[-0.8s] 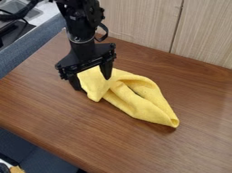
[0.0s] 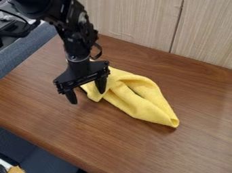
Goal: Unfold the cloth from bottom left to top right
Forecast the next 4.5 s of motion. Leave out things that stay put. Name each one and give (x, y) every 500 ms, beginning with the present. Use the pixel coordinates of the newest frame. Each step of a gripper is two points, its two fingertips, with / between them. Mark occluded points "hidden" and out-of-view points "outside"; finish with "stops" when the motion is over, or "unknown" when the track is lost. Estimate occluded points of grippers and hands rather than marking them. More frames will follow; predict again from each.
yellow cloth: (123, 91) (121, 91) (119, 91) (120, 90) (121, 85) stops
black robot gripper: (74, 104)/(102, 93) (80, 103)/(94, 98) (79, 105)/(85, 103) (76, 95)/(82, 93) (103, 62)/(108, 60) (120, 57)/(125, 55) (128, 60)/(132, 57) (127, 61)/(133, 57) (121, 61)/(137, 49) (116, 53)/(136, 40)

